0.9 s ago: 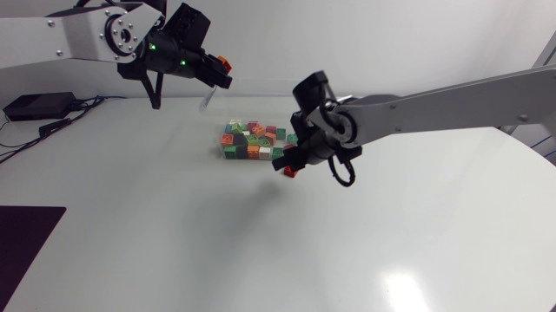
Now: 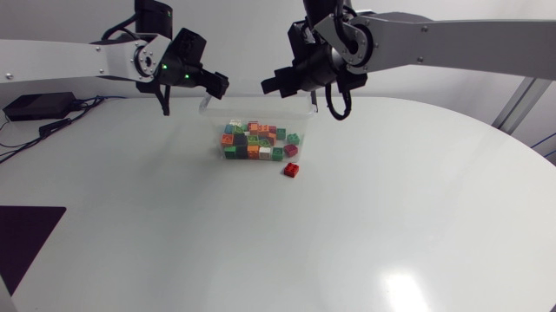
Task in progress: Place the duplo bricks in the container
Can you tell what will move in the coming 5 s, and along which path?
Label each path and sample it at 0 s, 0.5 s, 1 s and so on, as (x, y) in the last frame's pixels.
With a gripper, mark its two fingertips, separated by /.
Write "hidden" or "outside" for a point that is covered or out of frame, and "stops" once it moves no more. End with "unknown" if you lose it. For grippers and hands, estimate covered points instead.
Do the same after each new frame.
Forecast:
red duplo brick: (291, 170) (291, 170) (291, 170) (291, 170) (291, 170) (291, 170) (289, 170) (295, 156) (304, 108) (298, 82) (286, 81)
robot's left gripper: (204, 75)/(230, 88) (159, 71)/(192, 86) (146, 85)/(181, 103) (124, 101)/(162, 117) (115, 123)/(156, 138) (111, 135)/(153, 150) (94, 134)/(141, 149) (82, 144)/(133, 157) (59, 153)/(115, 163) (20, 155)/(82, 158) (35, 171)/(93, 173)
robot's right gripper: (281, 92)/(293, 89) (268, 86)/(279, 83) (268, 100)/(293, 92) (294, 123)/(323, 113) (288, 173)/(310, 159) (289, 187)/(306, 172) (285, 180)/(296, 170) (293, 179)/(300, 173) (304, 124)/(314, 116) (285, 86)/(296, 80) (274, 86)/(284, 81)

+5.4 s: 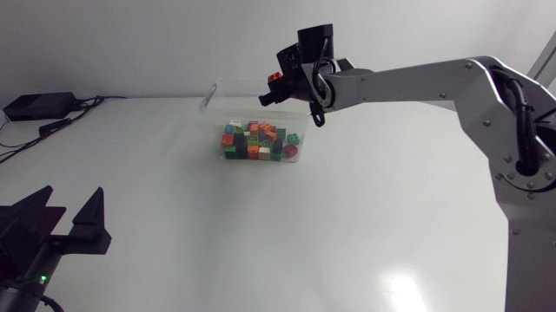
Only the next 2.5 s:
red duplo brick: (275, 80) (267, 137) stops
robot's left gripper: (56, 190)/(109, 193) (63, 190)/(115, 193) (64, 190)/(115, 193) (71, 191)/(121, 196) stops
robot's right gripper: (272, 89)/(282, 85) (282, 85)/(311, 71) (388, 50)/(436, 36) (434, 99)/(491, 87) (446, 140)/(505, 130) (441, 171)/(498, 163)

